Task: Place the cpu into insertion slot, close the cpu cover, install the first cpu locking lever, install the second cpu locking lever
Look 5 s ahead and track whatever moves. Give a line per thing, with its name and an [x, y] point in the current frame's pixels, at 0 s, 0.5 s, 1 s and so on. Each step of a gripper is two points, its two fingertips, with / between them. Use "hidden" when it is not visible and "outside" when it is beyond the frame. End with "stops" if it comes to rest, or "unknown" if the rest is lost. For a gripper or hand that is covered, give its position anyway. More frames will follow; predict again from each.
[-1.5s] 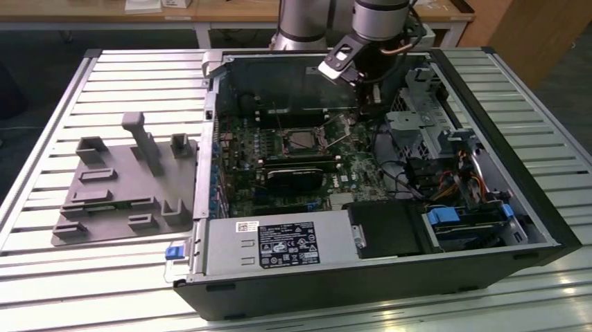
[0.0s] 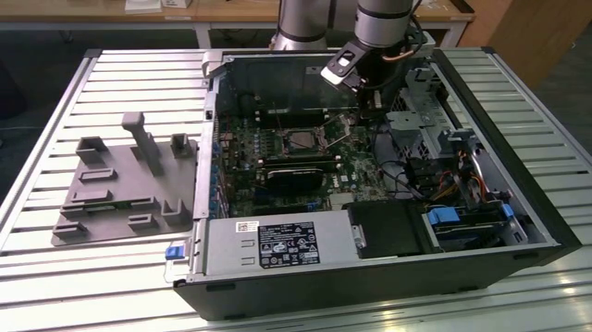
metal cpu socket cover: [335, 131] [335, 131] [334, 131] [333, 130] [332, 130] [331, 129] [329, 128] [326, 128] [323, 128] [320, 128] [317, 128]
gripper: [360, 129]/[360, 128] [355, 129]/[355, 129] [350, 130]/[350, 130] [347, 130]/[347, 130] [347, 130]/[347, 130] [345, 130]/[345, 130] [340, 130]/[340, 130] [333, 130]/[333, 130] [328, 131]/[328, 131] [324, 131]/[324, 131] [322, 131]/[322, 131]

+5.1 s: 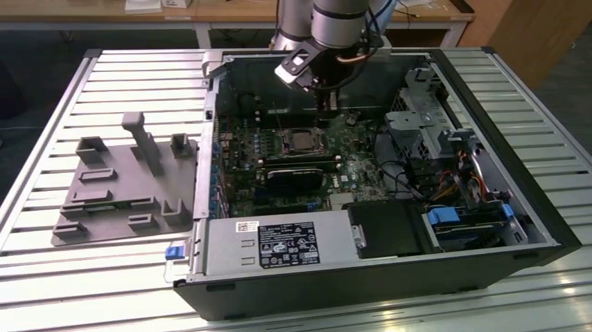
metal cpu socket cover: [316, 128] [313, 129] [310, 130] [308, 132] [306, 134] stops
gripper: [321, 131]/[321, 131] [317, 131]/[317, 131] [313, 132]/[313, 132] [310, 134]/[310, 134] [306, 135]/[306, 135] [302, 137]/[302, 137] stops

